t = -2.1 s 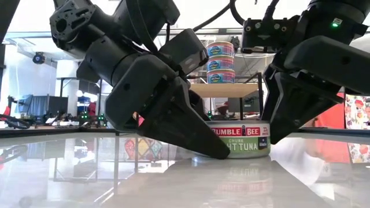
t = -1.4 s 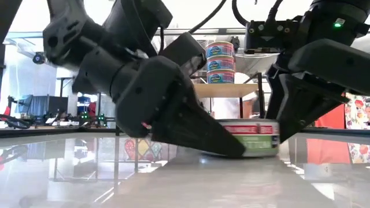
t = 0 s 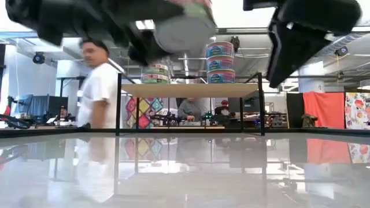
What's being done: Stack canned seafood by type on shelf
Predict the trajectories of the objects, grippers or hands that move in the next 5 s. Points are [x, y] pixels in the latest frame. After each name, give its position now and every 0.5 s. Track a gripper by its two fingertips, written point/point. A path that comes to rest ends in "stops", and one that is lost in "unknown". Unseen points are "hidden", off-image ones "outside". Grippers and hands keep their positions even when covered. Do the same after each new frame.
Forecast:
green tuna can: [184, 22] [170, 23] [156, 23] [149, 31] [153, 51] [154, 55] [154, 57] stops
robot's left gripper: [192, 51]/[186, 22] [157, 13]/outside [150, 20]/[150, 9] [149, 42]/[150, 33] [154, 59]/[155, 50] [154, 64]/[155, 54] [154, 66]/[155, 57] [152, 69]/[155, 61] [152, 69]/[155, 61] [152, 68]/[155, 61] [154, 65]/[156, 57]
robot's right gripper: [275, 88]/[271, 82] [197, 42]/[199, 40] [157, 12]/[162, 13] outside [146, 23]/[154, 31] [144, 41]/[153, 47] [145, 45]/[155, 50] [145, 46]/[155, 52] stops

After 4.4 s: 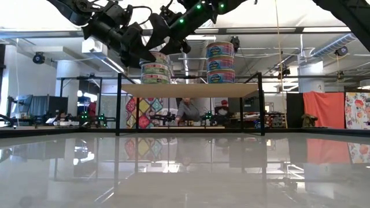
robot's left gripper: [152, 69]/[155, 61] [153, 66]/[156, 57] [152, 66]/[153, 58] [154, 65]/[152, 60] [157, 69]/[154, 62] [154, 65]/[151, 59] [153, 66]/[147, 61] [153, 66]/[147, 62] [156, 63]/[148, 61] [159, 60]/[149, 58] [158, 64]/[149, 61]
robot's right gripper: [146, 49]/[157, 54] [146, 48]/[157, 54] [147, 51]/[158, 56] [148, 51]/[158, 56] [148, 52]/[159, 57] [150, 54]/[161, 57] [152, 56]/[163, 58] [153, 50]/[164, 52] [162, 56]/[171, 54] [154, 48]/[164, 49] [153, 52]/[163, 53]

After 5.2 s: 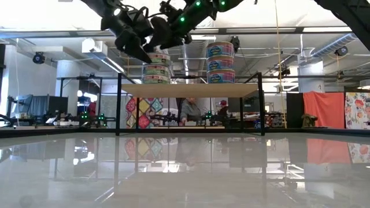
robot's left gripper: [160, 68]/[150, 65] [159, 65]/[149, 62] [160, 60]/[151, 58] [159, 63]/[149, 59] [160, 71]/[151, 66] [158, 70]/[151, 63] [155, 68]/[146, 62] [153, 48]/[141, 38] [148, 47]/[139, 33] [147, 52]/[139, 39] [145, 56]/[139, 43]
robot's right gripper: [150, 47]/[160, 49] [147, 57]/[158, 57] [148, 53]/[159, 54] [148, 57]/[159, 57] [151, 62]/[161, 63] [151, 64]/[162, 66] [153, 67]/[163, 69] [151, 57]/[161, 60] [167, 57]/[177, 55] [169, 58]/[178, 57] [175, 54]/[185, 51]

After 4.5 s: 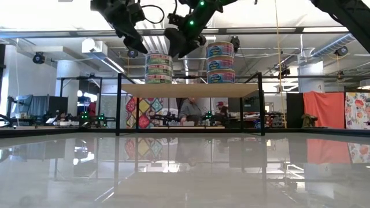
robot's left gripper: [147, 52]/[139, 39] [145, 56]/[139, 43] [144, 61]/[138, 47] [149, 58]/[144, 46] [152, 55]/[148, 46] [149, 66]/[156, 66] [154, 75]/[159, 70] [155, 81]/[159, 75] [156, 80]/[159, 73] [154, 80]/[158, 74] [156, 56]/[158, 48]
robot's right gripper: [169, 58]/[178, 57] [175, 54]/[185, 51] [171, 62]/[181, 60] [173, 61]/[182, 60] [170, 59]/[180, 58] [181, 49]/[189, 49] [184, 50]/[191, 51] [187, 52]/[194, 52] [188, 52]/[195, 53] [187, 51]/[194, 52] [188, 48]/[195, 49]

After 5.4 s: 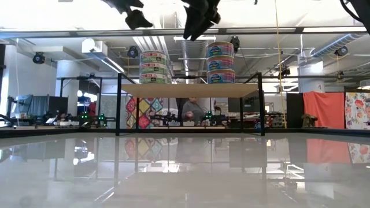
robot's left gripper: [152, 26]/[144, 8] [133, 61]/[129, 44] [139, 72]/[140, 64] [145, 81]/[149, 76] [151, 80]/[157, 76] [154, 76]/[160, 71] [151, 76]/[160, 73] [150, 62]/[155, 56] [123, 31]/[114, 15] [112, 36]/[105, 19] [117, 43]/[104, 22]
robot's right gripper: [185, 38]/[191, 40] [204, 46]/[209, 45] [205, 46]/[210, 45] [206, 47]/[211, 46] [206, 47]/[211, 46] [206, 47]/[211, 46] [205, 46]/[211, 45] [205, 46]/[211, 45] [176, 52]/[181, 51] [157, 45]/[161, 44] [213, 22]/[215, 26]

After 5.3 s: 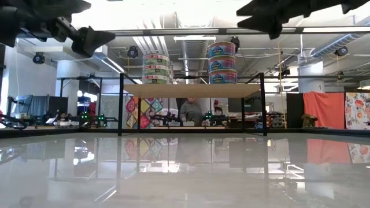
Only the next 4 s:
robot's left gripper: [115, 36]/[93, 10] [108, 33]/[82, 8] [101, 36]/[72, 12] [91, 36]/[57, 10] [94, 41]/[66, 17] [95, 44]/[67, 20] [96, 46]/[68, 23] stops
robot's right gripper: [234, 17]/[235, 27] [256, 14]/[255, 21] [270, 25]/[267, 30] [289, 36]/[288, 36] [292, 51]/[292, 51] [292, 61]/[292, 61] stops

